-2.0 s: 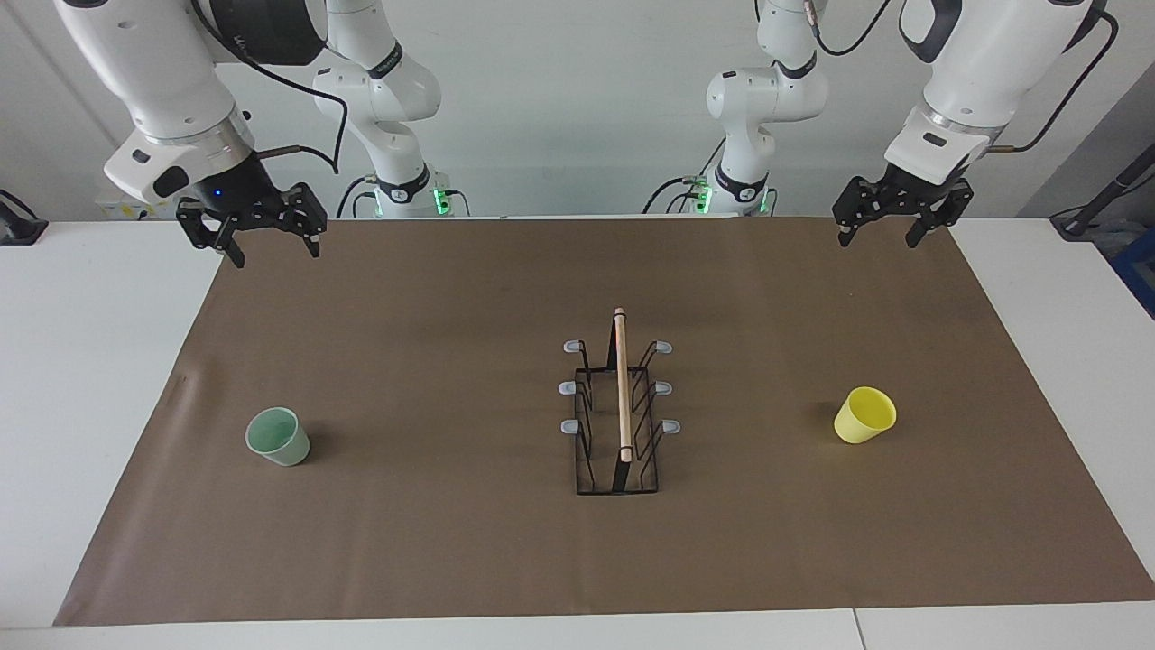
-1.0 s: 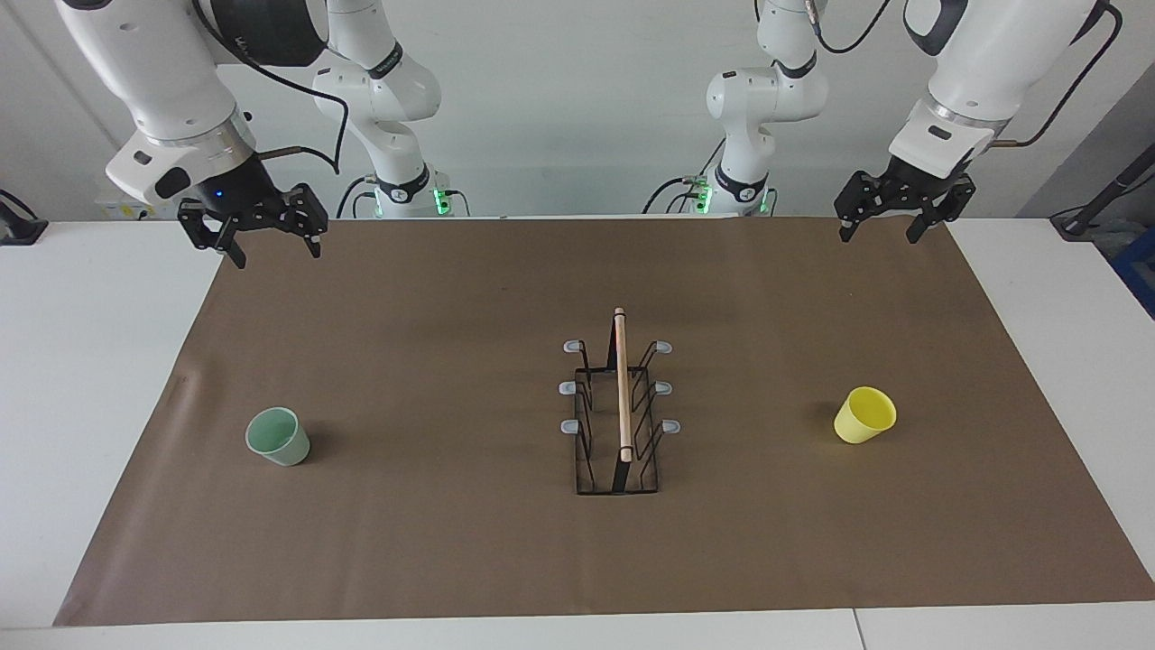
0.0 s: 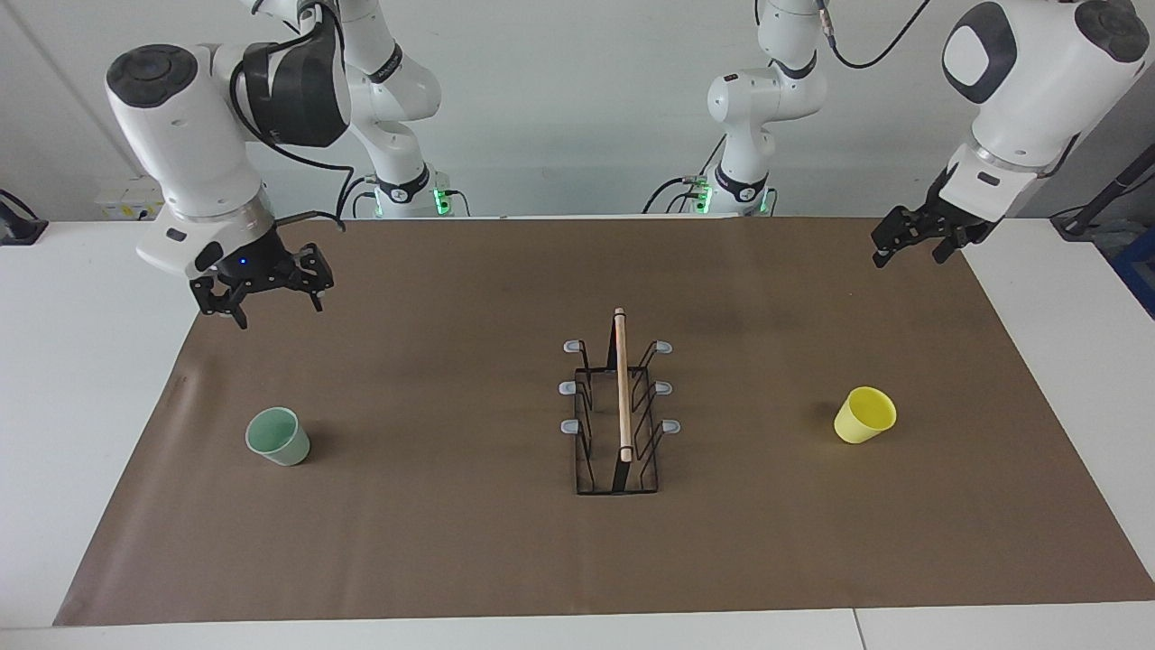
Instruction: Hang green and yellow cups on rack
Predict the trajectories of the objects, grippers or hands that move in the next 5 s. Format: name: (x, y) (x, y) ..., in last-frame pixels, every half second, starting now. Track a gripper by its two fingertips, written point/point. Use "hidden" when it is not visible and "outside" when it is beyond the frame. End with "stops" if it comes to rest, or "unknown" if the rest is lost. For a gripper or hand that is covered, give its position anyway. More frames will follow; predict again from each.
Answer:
green cup: (278, 437) (278, 437) (278, 437) (278, 437) (278, 437) (278, 437) (278, 437) (275, 434) (269, 430) (261, 424) (268, 406)
robot's left gripper: (881, 261)/(936, 257) (896, 294)/(941, 278) (933, 321)/(951, 288) (935, 352)/(919, 315) (931, 375)/(891, 340) (918, 382)/(874, 350) (901, 397)/(857, 367) (899, 405)/(852, 376) (892, 414)/(844, 386) (891, 424)/(843, 396) (893, 436)/(843, 409)
robot's right gripper: (246, 322)/(315, 307) (235, 372)/(294, 341) (238, 392)/(274, 348) (305, 423)/(306, 379) (336, 449)/(328, 406) (319, 454)/(312, 412) (297, 460)/(288, 421) (287, 461)/(278, 423) (280, 459)/(273, 426) (274, 455)/(271, 428) (274, 437)/(277, 408)

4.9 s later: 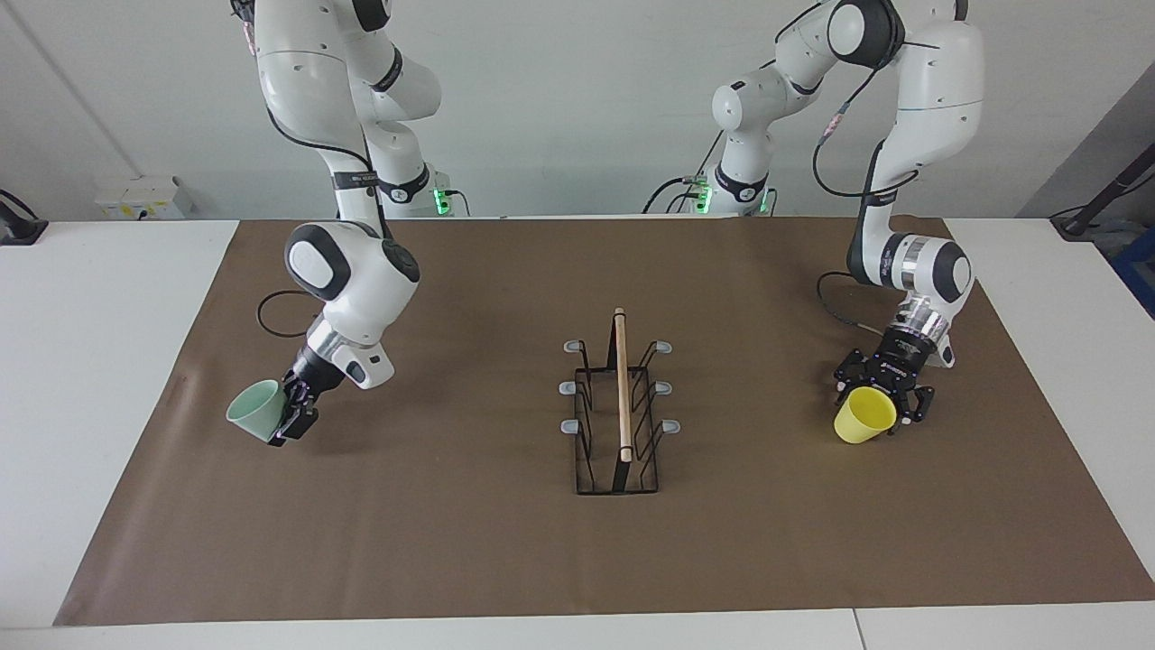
green cup: (260, 412) (298, 387) (385, 362) (445, 336) (488, 315) (508, 304) (538, 311) (575, 324) (587, 337) (589, 350) (592, 349)
yellow cup: (864, 415) (864, 415) (864, 415) (867, 415) (869, 410) (885, 401) (906, 399) (920, 387) (935, 375) stops
robot's left gripper: (893, 434)/(843, 407) (892, 441)/(841, 414) (879, 445)/(834, 421) (874, 446)/(838, 429) (878, 442)/(846, 422) (891, 433)/(871, 408) (912, 433)/(905, 407) (918, 424)/(923, 398) (936, 407)/(944, 381) stops
robot's right gripper: (274, 443)/(275, 414) (301, 416)/(315, 388) (381, 387)/(402, 359) (445, 358)/(469, 329) (491, 342)/(514, 307) (510, 330)/(531, 291) (540, 338)/(564, 303) (574, 349)/(600, 317) (584, 365)/(612, 333) (584, 378)/(612, 347) (591, 376)/(618, 347)

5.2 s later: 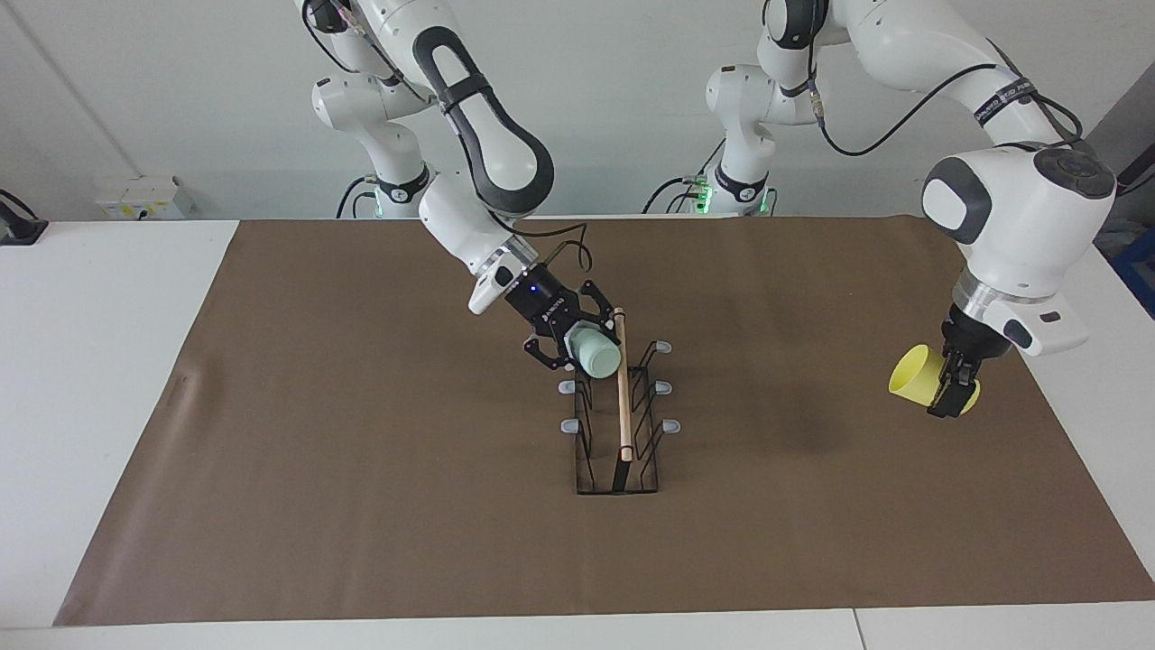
yellow cup: (933, 379) (931, 381) (926, 383) (922, 382) (918, 381) (905, 379) (860, 366) (816, 349) (766, 326) (722, 315) (703, 321)
robot's left gripper: (937, 415)/(941, 385) (939, 417)/(943, 388) (936, 418)/(941, 388) (925, 419)/(932, 389) (925, 417)/(932, 387) (910, 415)/(920, 385) (867, 401)/(872, 368) (830, 376)/(830, 343) (782, 347)/(782, 316) (748, 338)/(749, 309) (715, 342)/(719, 313)
robot's right gripper: (589, 374)/(617, 345) (582, 370)/(608, 341) (569, 354)/(596, 326) (569, 352)/(595, 325) (563, 353)/(601, 314) (567, 354)/(603, 314) (529, 380)/(552, 339) (429, 388)/(440, 343) (379, 359)/(381, 313) (322, 312)/(332, 262) (297, 233)/(335, 188)

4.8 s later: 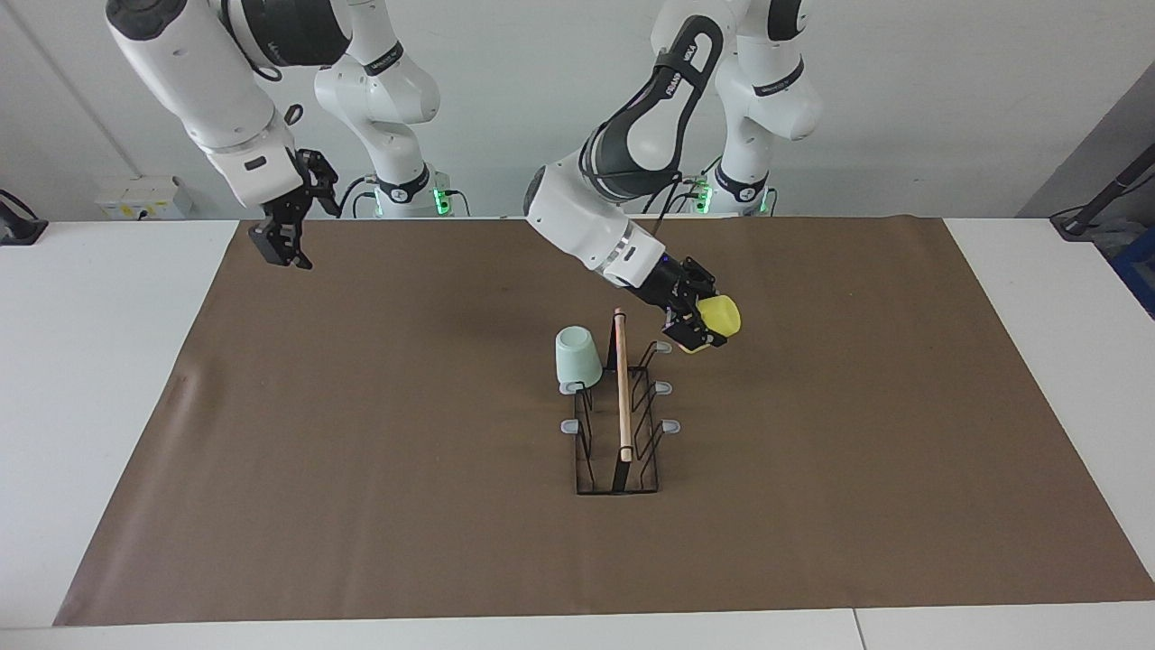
yellow cup: (707, 321) (695, 321) (684, 325) (677, 331) (673, 333) (670, 335) (657, 363) stops
robot's left gripper: (727, 345)/(730, 316) (706, 339)/(711, 311) (700, 347)/(705, 319) (695, 352)/(700, 325) (691, 354)/(696, 326) (685, 355)/(692, 327) (679, 359)/(688, 319) (691, 360)/(703, 319) (773, 368)/(791, 322) (845, 385)/(871, 342) (909, 383)/(948, 350)
robot's right gripper: (307, 265)/(334, 216) (287, 208)/(340, 173) (272, 209)/(333, 183) (278, 233)/(342, 214) (265, 247)/(332, 229) (278, 242)/(344, 227) stops

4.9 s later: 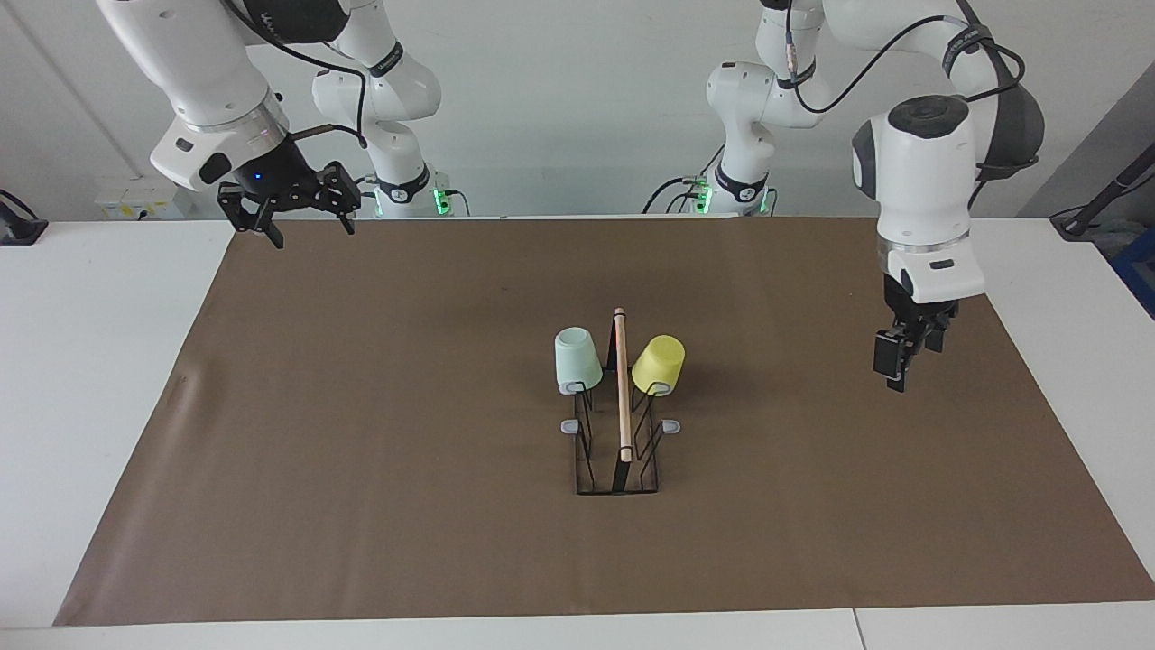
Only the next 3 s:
robot's left gripper: (900, 386)/(934, 350) (886, 356)/(942, 341) (858, 270)/(916, 266) (861, 241)/(920, 240) stops
robot's right gripper: (283, 242)/(349, 229) (283, 242)/(349, 229) (283, 242)/(349, 229) (279, 242)/(345, 230) (260, 247)/(329, 237) stops

